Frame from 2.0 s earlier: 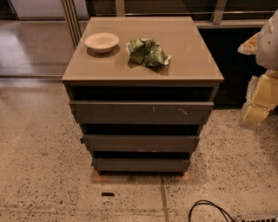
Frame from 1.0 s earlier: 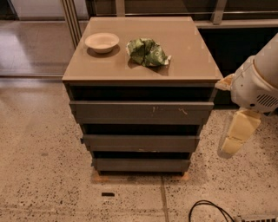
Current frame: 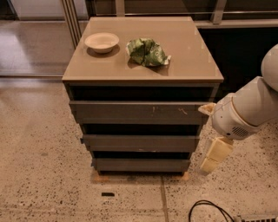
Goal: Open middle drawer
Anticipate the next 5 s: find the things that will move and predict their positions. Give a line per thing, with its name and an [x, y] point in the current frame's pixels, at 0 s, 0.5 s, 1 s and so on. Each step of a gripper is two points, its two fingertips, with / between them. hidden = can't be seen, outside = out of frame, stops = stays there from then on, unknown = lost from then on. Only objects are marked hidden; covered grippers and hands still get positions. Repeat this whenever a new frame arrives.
robot gripper: [199, 109]/[202, 173] [193, 120]/[191, 182] [181, 135]/[171, 191] [174, 136]/[161, 187] [166, 137]/[151, 183] [159, 138]/[142, 180] [152, 138]/[134, 178] [156, 135]/[136, 172] [163, 127]/[141, 161] [161, 130]/[140, 162] [159, 132]/[139, 164]

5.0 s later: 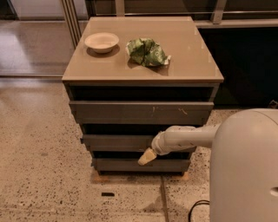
robot gripper: [159, 132]/[139, 164] [156, 136]/[137, 165] [155, 137]/[136, 165] [155, 138]/[137, 166] [155, 140]/[136, 170] [155, 141]/[137, 171] [156, 141]/[137, 172] [156, 149]/[137, 180] [156, 156]/[138, 188] [155, 150]/[137, 183] [155, 143]/[137, 175]

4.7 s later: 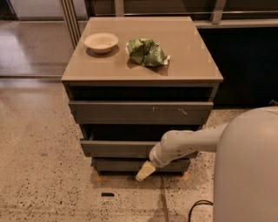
robot gripper: [156, 146]/[137, 180] [155, 141]/[137, 173] [155, 141]/[137, 173] [154, 144]/[137, 175] [154, 146]/[137, 179] [155, 147]/[137, 183] [156, 148]/[136, 187] [156, 138]/[136, 175] [155, 132]/[135, 169] [153, 140]/[135, 174] [152, 147]/[135, 180]

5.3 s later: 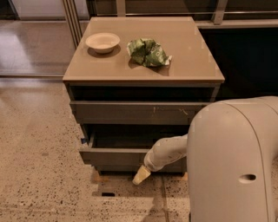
gray middle drawer: [141, 143] [141, 144] [141, 146] [141, 147] [141, 147] [141, 149] [141, 150] [141, 151] [141, 153] [141, 154] [141, 155]
robot gripper: [151, 152]/[135, 183] [152, 152]/[134, 186] [154, 152]/[134, 189] [155, 152]/[134, 191] [154, 152]/[134, 191] [154, 155]/[134, 194] [155, 157]/[134, 197] [155, 158]/[134, 198] [155, 161]/[134, 202] [155, 164]/[135, 206] [154, 166]/[136, 211]

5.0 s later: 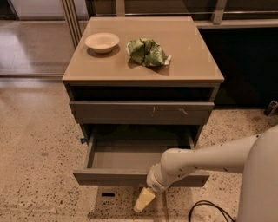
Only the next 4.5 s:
gray middle drawer: [141, 155] [141, 158] [141, 158] [141, 158] [141, 158] [141, 160] [141, 162] [141, 165] stops
robot gripper: [154, 166]/[136, 211] [159, 172]/[143, 219] [159, 174]/[144, 220] [157, 173]/[142, 219] [154, 173]/[140, 217] [154, 176]/[140, 220] [154, 178]/[140, 220] [157, 183]/[143, 220] stops

